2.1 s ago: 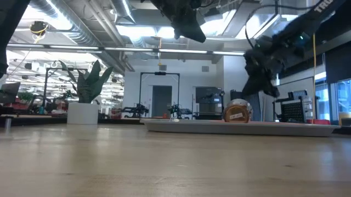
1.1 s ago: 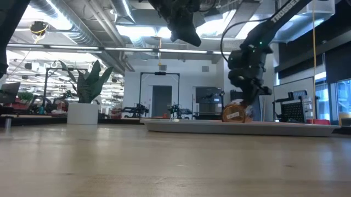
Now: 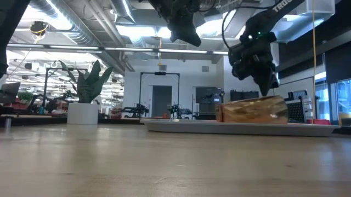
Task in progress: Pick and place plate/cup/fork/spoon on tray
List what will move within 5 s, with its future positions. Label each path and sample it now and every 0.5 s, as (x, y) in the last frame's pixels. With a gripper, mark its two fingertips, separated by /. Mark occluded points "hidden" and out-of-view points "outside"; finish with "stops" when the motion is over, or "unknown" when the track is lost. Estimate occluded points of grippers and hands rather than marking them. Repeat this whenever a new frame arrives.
robot's right gripper: (264, 95)/(264, 95) (268, 57)/(269, 57) (311, 23)/(314, 27) (318, 23)/(323, 29) (293, 67)/(298, 74) (287, 89)/(292, 95) (281, 92)/(286, 98) (278, 92)/(282, 98) (274, 96)/(278, 102) (267, 100)/(271, 104) (261, 93)/(261, 94)

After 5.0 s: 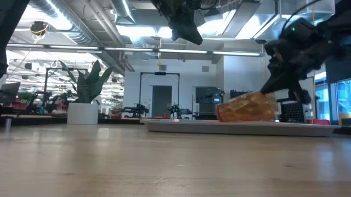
amber faceted cup: (248, 107) (275, 83) (280, 74) (277, 91) (277, 99) (278, 101) (269, 88) (256, 72) (277, 66) (349, 77) hidden
robot's left gripper: (201, 43)/(202, 42) (202, 43)/(202, 42) (202, 42)/(202, 40) (203, 39)/(203, 37) (202, 39)/(202, 38) (204, 39)/(204, 38) (204, 39)/(204, 38) (200, 43)/(199, 42) (190, 51)/(190, 50) stops
robot's right gripper: (261, 93)/(261, 94) (288, 62)/(289, 63) (284, 54)/(284, 54) (278, 74)/(279, 74) (278, 81)/(279, 81) (278, 83)/(278, 83) (269, 84)/(270, 84) (251, 63)/(251, 63) (281, 17)/(281, 17) outside outside

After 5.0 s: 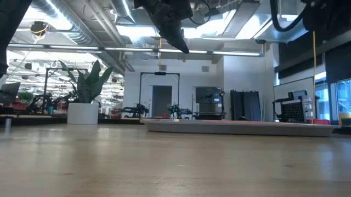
robot's left gripper: (189, 52)/(188, 51) (189, 52)/(188, 51) (189, 52)/(188, 51) (189, 52)/(188, 51) (198, 42)/(197, 42) (207, 34)/(205, 34) (207, 34)/(206, 34) (207, 34)/(206, 34) (207, 37)/(206, 37) stops

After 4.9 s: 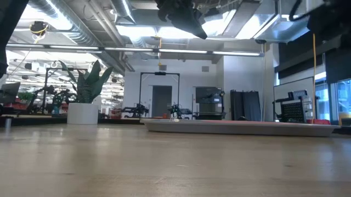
amber faceted cup: hidden (344, 50) (298, 57) (258, 75) (261, 91) (262, 97) (263, 99) (263, 101) stops
robot's left gripper: (206, 37)/(205, 37) (206, 37)/(205, 37) (196, 31)/(195, 31) (177, 32)/(175, 31) (177, 32)/(175, 31) (177, 35)/(175, 34) (176, 36)/(175, 36) (176, 37)/(175, 36) (171, 42)/(170, 42) (165, 62)/(165, 62) (164, 91)/(164, 91)
robot's right gripper: outside outside (302, 40)/(302, 40) (266, 67)/(267, 67) (271, 82)/(272, 82) (273, 89)/(274, 89) (270, 92)/(273, 92) (269, 85)/(272, 85) (265, 58)/(267, 58) (279, 68)/(279, 68) (296, 106)/(296, 106)

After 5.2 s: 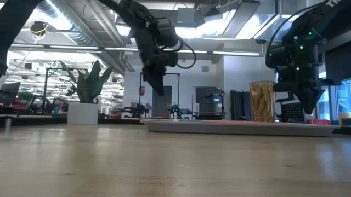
amber faceted cup: (263, 102) (263, 102) (262, 102) (251, 101) (245, 101) (245, 101) (245, 101) (243, 101) (240, 101) stops
gray tray: (240, 127) (240, 127) (239, 127) (222, 127) (213, 127) (213, 127) (213, 127) (211, 127) (209, 127) (205, 128) (204, 129)
red plate: (230, 121) (230, 121) (229, 121) (217, 121) (210, 121) (210, 121) (210, 121) (208, 121) (205, 121) (203, 121) (202, 121)
metal fork: (175, 120) (175, 120) (174, 120) (162, 120) (155, 120) (155, 120) (155, 120) (154, 120) (150, 120) (144, 120) (139, 120)
robot's left gripper: (163, 95)/(163, 95) (164, 100)/(164, 100) (162, 100)/(162, 100) (161, 101)/(161, 101) (158, 102)/(158, 102) (147, 102)/(147, 102) (136, 117)/(136, 117) (131, 125)/(131, 125) (125, 126)/(125, 126) (118, 128)/(118, 128) (104, 131)/(104, 131)
robot's right gripper: (308, 114)/(308, 114) (305, 126)/(305, 126) (300, 133)/(300, 133) (288, 131)/(288, 131) (281, 130)/(282, 130) (282, 119)/(282, 119) (281, 117)/(281, 117) (282, 118)/(283, 118) (288, 125)/(288, 125) (288, 137)/(289, 137) (298, 138)/(299, 139)

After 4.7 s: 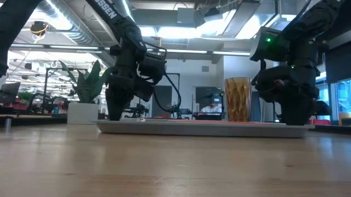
metal fork: (141, 120) (137, 120) stops
robot's left gripper: (109, 130)/(109, 130) (101, 132)/(101, 132) (97, 132)/(97, 132) (108, 108)/(108, 108) (112, 103)/(112, 103) (112, 103)/(112, 103) (115, 82)/(115, 82) (106, 18)/(106, 18) outside outside outside
robot's right gripper: (292, 138)/(292, 138) (306, 140)/(306, 140) (320, 141)/(321, 141) (312, 127)/(313, 127) (298, 134)/(298, 134) (266, 131)/(266, 131) (262, 96)/(262, 96) (233, 10)/(233, 10) outside outside (270, 18)/(270, 18)

